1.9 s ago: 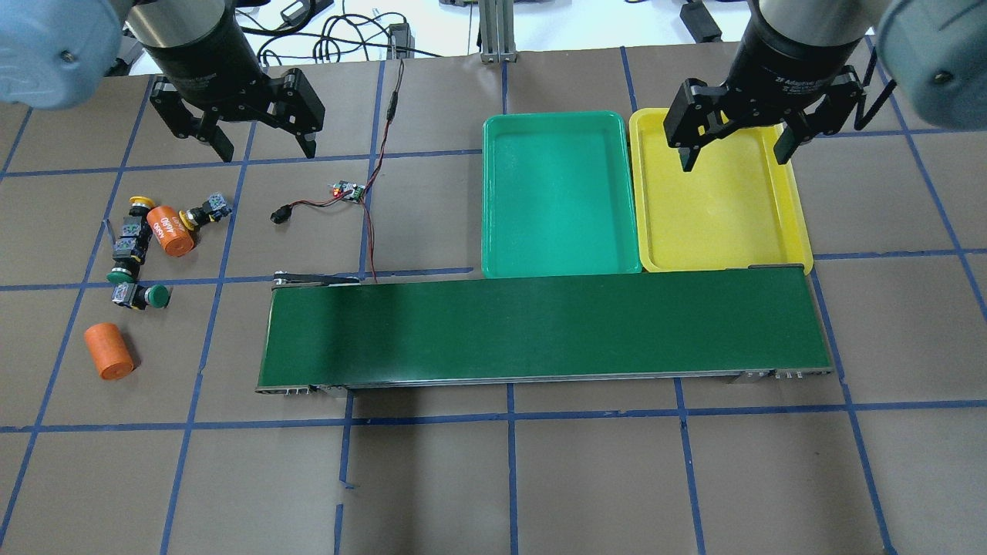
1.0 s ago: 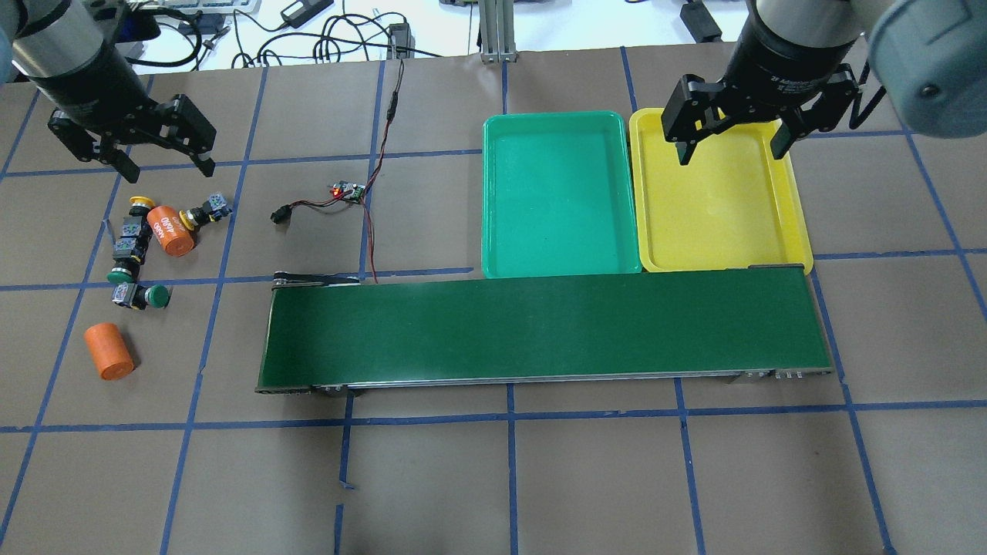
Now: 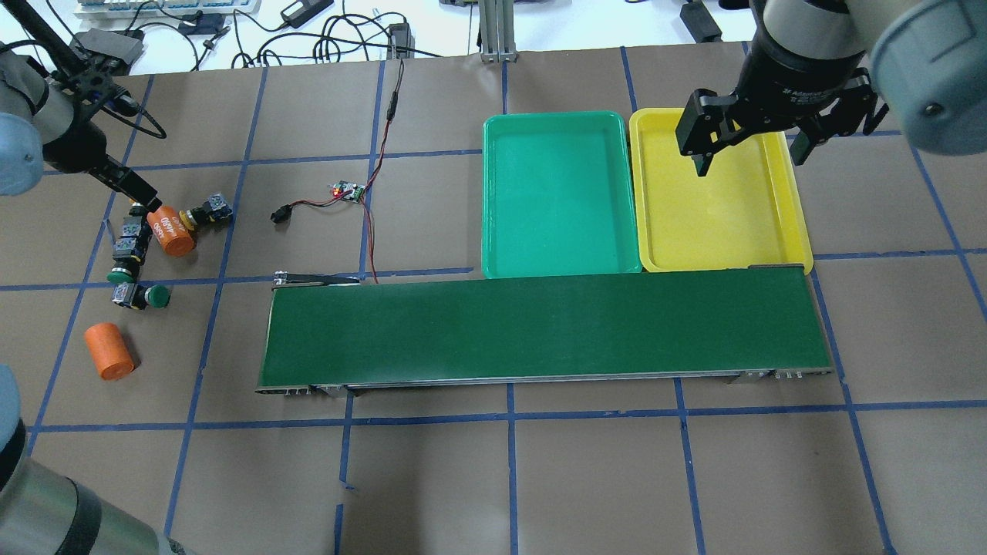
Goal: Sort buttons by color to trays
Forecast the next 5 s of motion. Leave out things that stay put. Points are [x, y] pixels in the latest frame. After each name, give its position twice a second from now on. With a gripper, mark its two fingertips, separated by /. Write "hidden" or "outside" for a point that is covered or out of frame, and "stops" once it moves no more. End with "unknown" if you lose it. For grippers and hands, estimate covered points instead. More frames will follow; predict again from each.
orange cylinder marked 4680: [170, 231] [171, 231] [173, 231] [174, 231] [174, 231] [175, 232] [171, 230] [173, 235] [237, 259] [284, 305] [306, 327]
robot's left gripper: [114, 183]/[155, 206] [124, 195]/[157, 221] [148, 204]/[176, 230] [152, 209]/[179, 235] [154, 210]/[181, 236] [159, 217]/[185, 242] [143, 218]/[174, 238] [136, 228]/[181, 234] [211, 257]/[265, 249] [265, 312]/[320, 301] [273, 322]/[331, 318]
robot's right gripper: [702, 168]/[790, 158] [704, 178]/[789, 163] [688, 186]/[771, 175] [686, 180]/[771, 175] [685, 177]/[772, 176] [685, 178]/[772, 177] [685, 178]/[771, 176] [686, 178]/[772, 176] [693, 182]/[779, 179] [700, 186]/[787, 182] [712, 188]/[800, 181]

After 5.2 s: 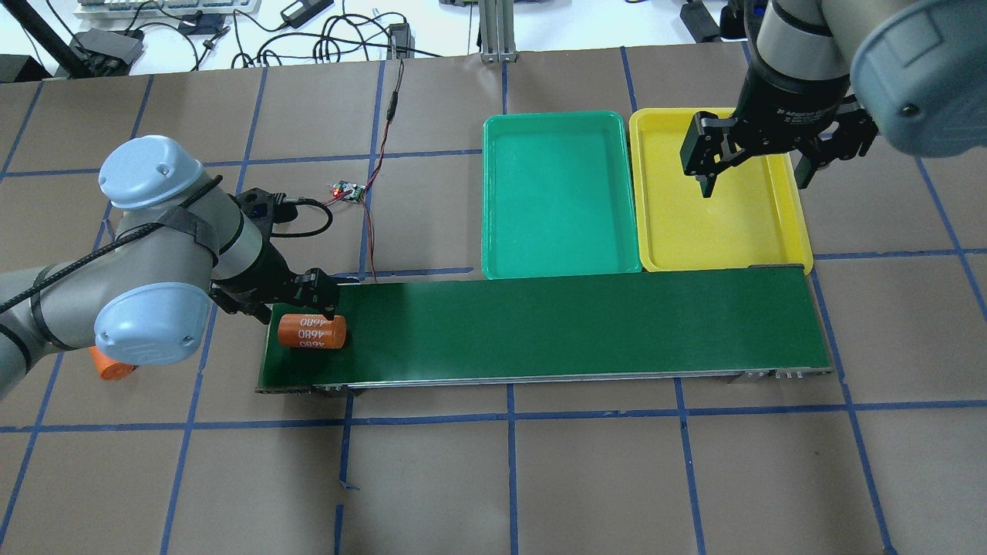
orange cylinder marked 4680: [311, 331] [324, 330] [335, 330] [349, 328] [361, 328] [372, 328] [381, 328] [395, 327] [406, 327] [416, 327] [427, 326]
yellow push button: hidden hidden [205, 211] [205, 211] [205, 211] [205, 211] [203, 210] [206, 216] [257, 260] [296, 295] [310, 314]
robot's left gripper: [272, 318]/[330, 314] [240, 274]/[300, 267] [192, 226]/[248, 218] [167, 200]/[214, 204] [182, 192]/[216, 212] [193, 200]/[220, 223] [200, 210]/[215, 220] [196, 211]/[215, 215] [252, 249]/[275, 248] [298, 305]/[323, 301] [310, 328]/[335, 325]
robot's right gripper: [707, 190]/[794, 183] [682, 202]/[765, 194] [681, 239]/[759, 223] [685, 280]/[754, 253] [687, 307]/[745, 269] [681, 333]/[726, 285] [667, 341]/[694, 285] [666, 345]/[682, 286] [670, 344]/[677, 286] [679, 336]/[680, 278] [680, 333]/[681, 276]

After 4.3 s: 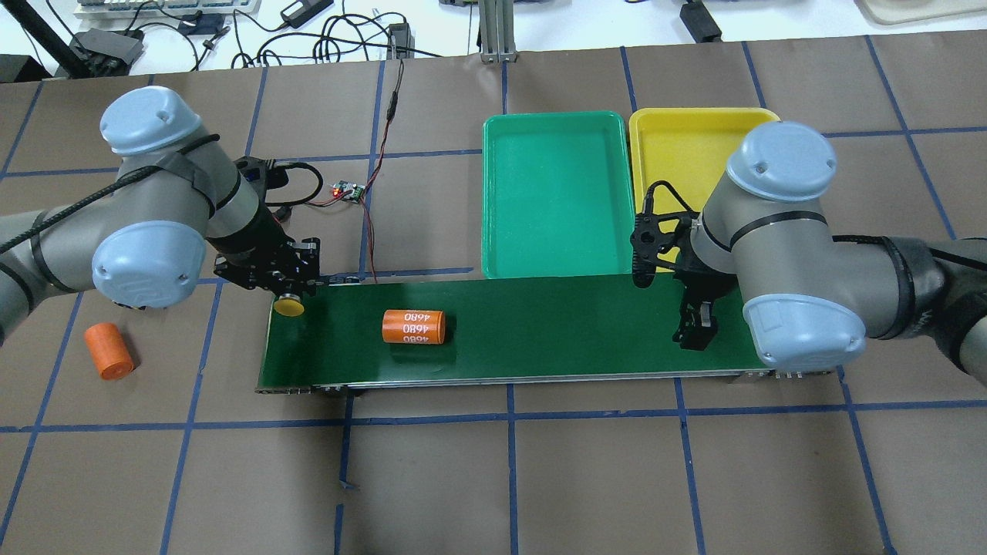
orange cylinder marked 4680: [413, 327] [423, 326] [433, 326] [445, 325] [457, 325] [468, 325] [478, 325] [490, 324] [501, 324] [511, 323] [523, 322]
yellow push button: [291, 290] [305, 308] [319, 326] [332, 334] [345, 333] [357, 331] [367, 331] [378, 330] [389, 330] [400, 330] [411, 329]
yellow push button: hidden hidden [136, 220] [136, 220] [136, 220] [136, 220] [136, 220] [136, 220] [136, 220] [125, 201] [180, 236]
robot's left gripper: [286, 293]/[311, 290] [308, 320]/[333, 316] [299, 329]/[343, 324] [253, 290]/[312, 283] [163, 264]/[219, 257] [104, 217]/[156, 218] [96, 201]/[142, 205] [111, 214]/[155, 218] [119, 217]/[154, 221] [117, 203]/[137, 205] [165, 222]/[187, 223]
robot's right gripper: [677, 337]/[679, 279] [680, 334]/[681, 276] [680, 333]/[681, 275] [680, 333]/[681, 275] [680, 330]/[682, 273] [673, 326]/[690, 272] [663, 321]/[702, 280] [659, 311]/[709, 280] [658, 302]/[718, 286] [654, 292]/[718, 285] [650, 290]/[714, 284]

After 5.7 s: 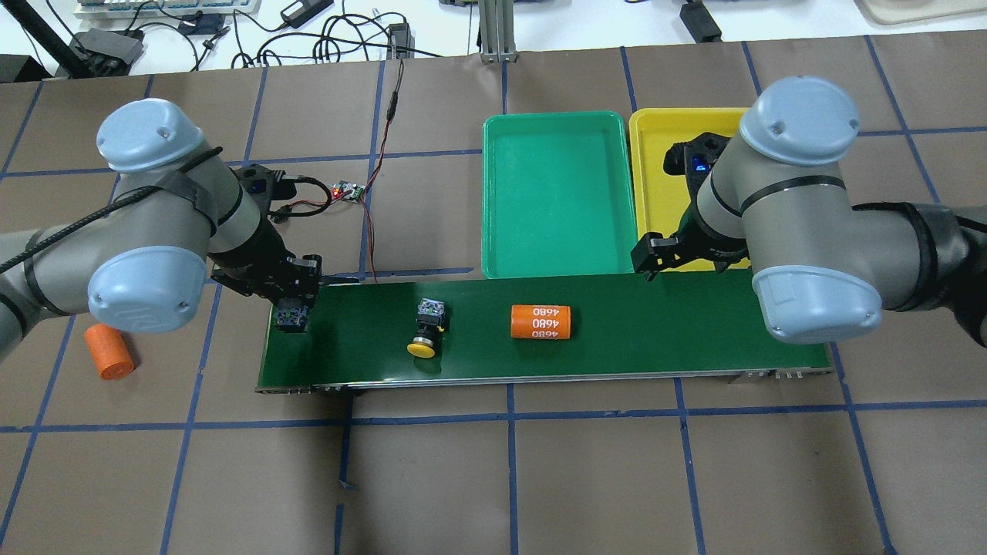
orange cylinder marked 4680: [541, 322] [553, 321] [564, 321] [576, 321] [589, 320] [601, 319] [612, 319] [625, 318] [638, 318] [650, 318] [661, 317]
yellow push button: [427, 328] [439, 328] [450, 328] [462, 327] [475, 327] [487, 326] [498, 325] [511, 325] [523, 325] [534, 325] [545, 324]
yellow push button: [293, 307] [324, 324] [345, 331] [358, 331] [371, 330] [382, 329] [393, 328] [406, 327] [418, 327] [429, 327] [440, 327]
green push button: hidden [126, 262] [126, 262] [126, 262] [126, 262] [126, 262] [126, 262] [126, 262] [156, 243] [255, 267] [309, 311]
robot's left gripper: [284, 302]/[310, 302] [319, 324]/[345, 322] [294, 313]/[352, 310] [225, 262]/[286, 256] [132, 236]/[187, 233] [102, 240]/[150, 243] [111, 250]/[155, 254] [117, 254]/[147, 257] [147, 232]/[170, 232] [255, 256]/[280, 255] [301, 304]/[328, 302]
robot's right gripper: [649, 273]/[713, 267] [646, 269]/[711, 261] [646, 268]/[711, 261] [645, 271]/[711, 264] [644, 273]/[709, 265] [632, 277]/[697, 268] stops

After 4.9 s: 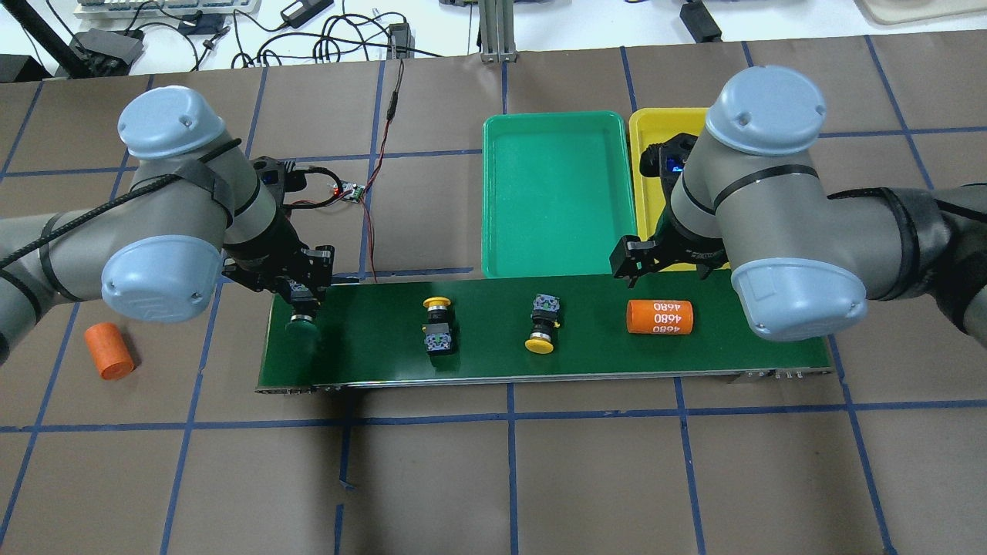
orange cylinder marked 4680: [659, 318] [671, 316] [683, 316] [695, 316] [707, 316] [717, 315] [730, 315] [742, 315] [754, 314] [766, 313] [777, 313]
yellow push button: [543, 324] [554, 324] [567, 324] [578, 323] [590, 322] [600, 322] [613, 322] [624, 322] [635, 319] [643, 291] [660, 241]
yellow push button: [438, 327] [449, 325] [461, 325] [473, 325] [484, 324] [493, 324] [506, 324] [517, 323] [529, 322] [540, 322] [550, 322]
green push button: [304, 307] [327, 324] [338, 325] [351, 325] [363, 325] [372, 325] [386, 324] [396, 324] [407, 324] [418, 322] [428, 322]
green push button: hidden hidden hidden [140, 296] [140, 296] [140, 296] [140, 296] [141, 296] [142, 295] [161, 288] [226, 287]
robot's left gripper: [295, 298]/[321, 296] [318, 312]/[345, 309] [283, 285]/[342, 277] [177, 252]/[234, 246] [119, 276]/[169, 276] [115, 275]/[162, 279] [114, 281]/[160, 283] [115, 293]/[160, 294] [120, 298]/[163, 298] [136, 290]/[175, 287] [214, 290]/[260, 286]
robot's right gripper: [630, 279]/[696, 273] [630, 280]/[696, 273] [629, 281]/[694, 274] [632, 282]/[697, 276] [626, 292]/[690, 286] [611, 304]/[674, 300] [603, 310]/[665, 306] [601, 311]/[659, 307] [615, 310]/[647, 307] [620, 279]/[647, 276] [647, 229]/[674, 226]

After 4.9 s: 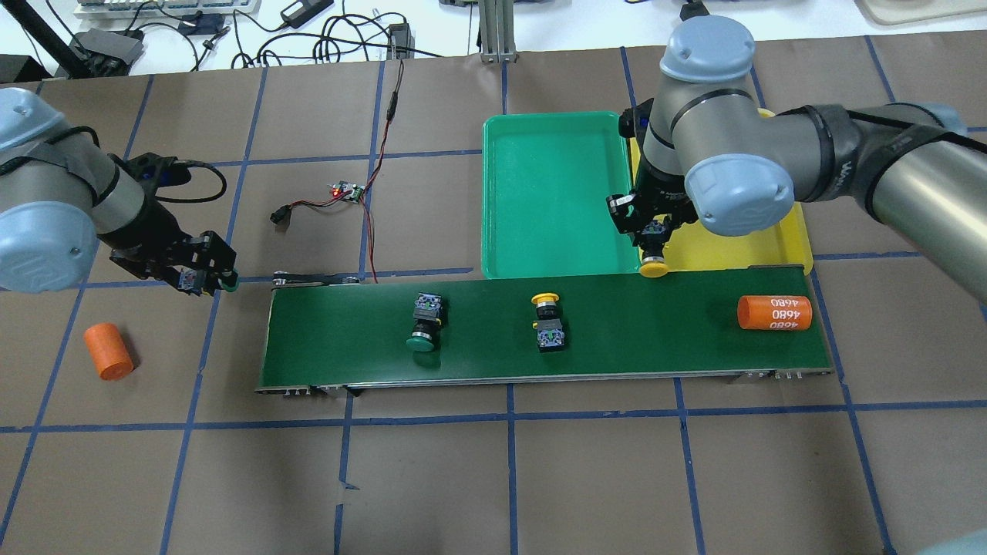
orange cylinder marked 4680: [774, 313] [787, 312] [794, 311] [809, 310] [847, 324] [883, 337] [896, 342] [896, 342] [896, 342] [896, 342] hidden
yellow push button: [654, 248] [684, 216] [689, 212] [686, 225] [686, 225] [686, 225] hidden hidden hidden hidden hidden
yellow push button: [547, 322] [560, 321] [566, 321] [582, 321] [593, 320] [604, 319] [614, 319] [625, 319] [632, 314] [635, 277] [656, 249]
green push button: [426, 322] [437, 322] [444, 322] [458, 321] [470, 321] [480, 320] [491, 319] [501, 319] [512, 319] [522, 319] [532, 318]
green push button: [208, 281] [289, 312] [315, 319] [333, 315] [344, 315] [354, 314] [364, 313] [374, 313] [384, 313] [395, 313] [406, 312]
plain orange cylinder: [108, 350] [108, 350] [108, 350] [108, 350] [108, 350] [108, 350] [108, 350] [108, 350] [107, 350] [106, 351] [177, 330]
robot's left gripper: [193, 287]/[238, 283] [272, 320]/[320, 316] [302, 324]/[350, 320] [300, 312]/[357, 308] [244, 287]/[302, 278] [133, 294]/[190, 287] [75, 314]/[129, 303] [80, 329]/[132, 318] [80, 354]/[132, 341] [90, 354]/[122, 347] [120, 310]/[150, 309]
robot's right gripper: [638, 238]/[664, 234] [668, 209]/[694, 205] [669, 209]/[702, 205] [659, 210]/[709, 204] [640, 225]/[693, 221] [605, 264]/[659, 260] [603, 305]/[656, 301] [604, 320]/[654, 316] [611, 325]/[646, 322] [618, 283]/[646, 280] [647, 223]/[674, 219]

